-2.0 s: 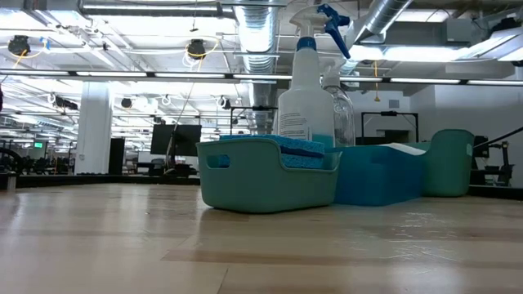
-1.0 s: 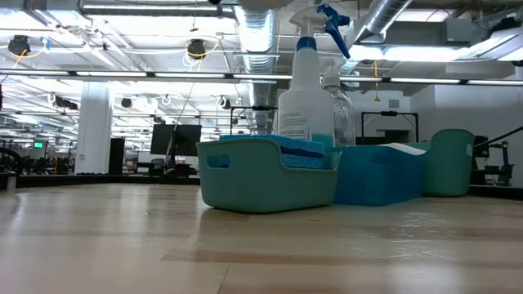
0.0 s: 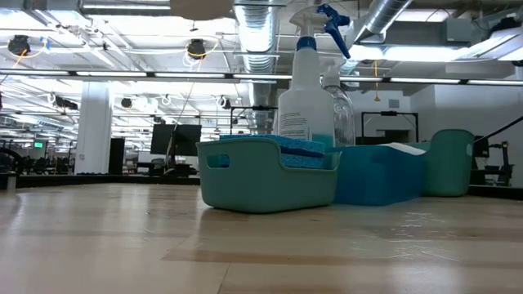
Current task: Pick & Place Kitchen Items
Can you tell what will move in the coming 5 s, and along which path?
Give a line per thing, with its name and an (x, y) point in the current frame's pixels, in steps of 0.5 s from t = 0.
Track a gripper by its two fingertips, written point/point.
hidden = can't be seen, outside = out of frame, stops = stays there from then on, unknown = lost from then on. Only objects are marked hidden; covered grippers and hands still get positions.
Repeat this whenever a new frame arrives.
white plastic bottle: (202, 0) (176, 0) (183, 0) (191, 0) hidden hidden hidden hidden hidden (280, 0) (362, 7)

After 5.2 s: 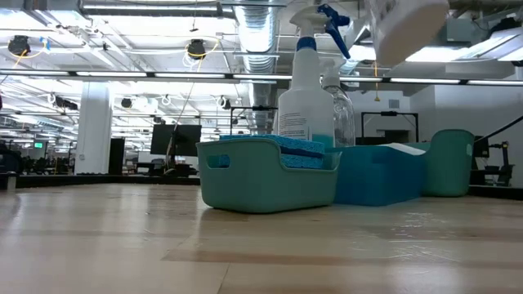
white plastic bottle: (403, 10) (459, 14) (463, 30) (421, 57) (397, 73) (382, 88) (372, 98) (376, 105) (367, 112) (362, 116) (360, 124)
robot's right gripper: outside outside outside (410, 15)/(420, 22) (386, 31)/(397, 37) (370, 43)/(381, 48) (359, 51)/(370, 54) (361, 58)/(371, 61) (355, 62)/(365, 66) (346, 64)/(356, 67) (346, 74)/(356, 77)

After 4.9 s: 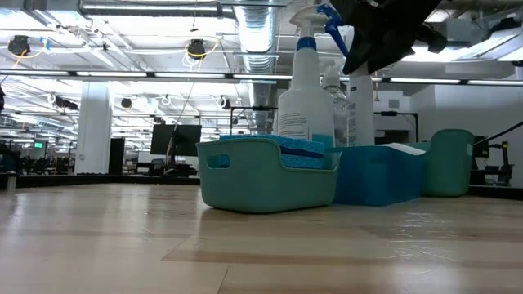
white plastic bottle: (360, 123) (357, 131) (352, 136) (350, 138) (352, 138) (354, 139) stops
robot's right gripper: (346, 74)/(357, 77) (343, 84)/(354, 86) (339, 88)/(349, 90) (336, 90)/(347, 93) (333, 90)/(349, 94) (330, 86)/(352, 91) (337, 76)/(358, 82) (372, 44)/(392, 55) (428, 17)/(429, 19) (456, 10)/(456, 10) (472, 12)/(472, 12)

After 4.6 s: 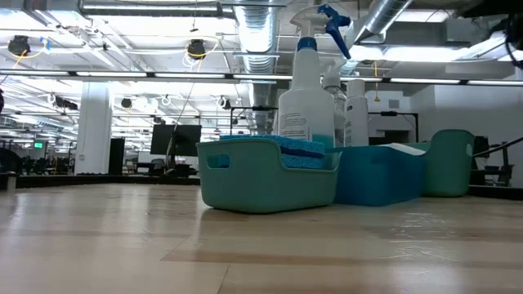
robot's left gripper: outside outside (177, 39)/(177, 39) (137, 24)/(137, 24) (132, 41)/(132, 41) (134, 58)/(134, 58) (134, 57)/(134, 57) (134, 57)/(134, 57) (135, 58)/(134, 57) (137, 64)/(136, 63) (139, 78)/(139, 78)
robot's right gripper: (464, 12)/(464, 12) (469, 13)/(469, 13) (448, 15)/(448, 15) (420, 7)/(420, 7) (405, 22)/(405, 22) outside outside outside (459, 31)/(459, 31) (437, 54)/(437, 54) (422, 66)/(422, 66)

